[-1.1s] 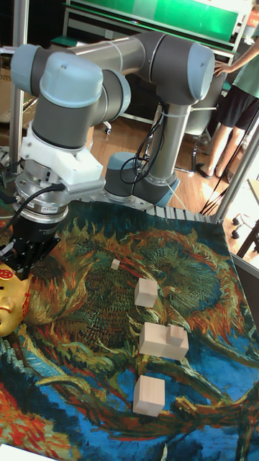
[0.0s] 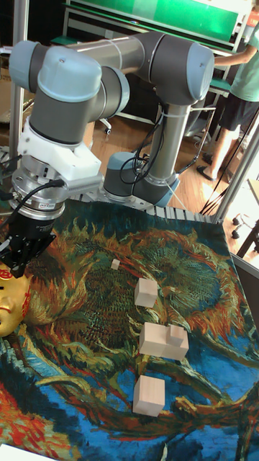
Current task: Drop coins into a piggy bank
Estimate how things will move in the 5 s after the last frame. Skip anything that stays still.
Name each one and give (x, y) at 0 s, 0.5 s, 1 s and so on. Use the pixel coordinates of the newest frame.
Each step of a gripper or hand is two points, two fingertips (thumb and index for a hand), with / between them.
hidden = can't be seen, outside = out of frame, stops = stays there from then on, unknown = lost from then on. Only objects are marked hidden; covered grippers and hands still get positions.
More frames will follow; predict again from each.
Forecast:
black robot gripper: (17, 277)/(20, 275) (10, 276)/(14, 274) (8, 278)/(12, 276) (7, 287)/(11, 285) (6, 292)/(10, 290) (6, 289)/(10, 287) (6, 288)/(10, 286) (6, 288)/(10, 286) (6, 288)/(10, 286) (5, 289)/(10, 285) (5, 289)/(11, 284)
person's hand: outside (215, 67)/(211, 73) (215, 68)/(211, 75) (214, 68)/(210, 74) (217, 72)/(213, 78) (237, 95)/(234, 100) (237, 100)/(235, 105) (230, 101)/(229, 106) (223, 102)/(223, 107) (222, 100)/(223, 104) (222, 98)/(223, 103)

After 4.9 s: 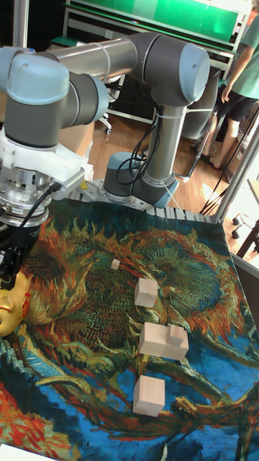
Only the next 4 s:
black robot gripper: (5, 289)/(11, 285) (5, 289)/(13, 283) (4, 288)/(14, 281) (13, 291)/(21, 285) (23, 293)/(29, 291) (32, 296)/(36, 296) (41, 298)/(44, 298) (64, 301)/(68, 301) (88, 304)/(92, 305)

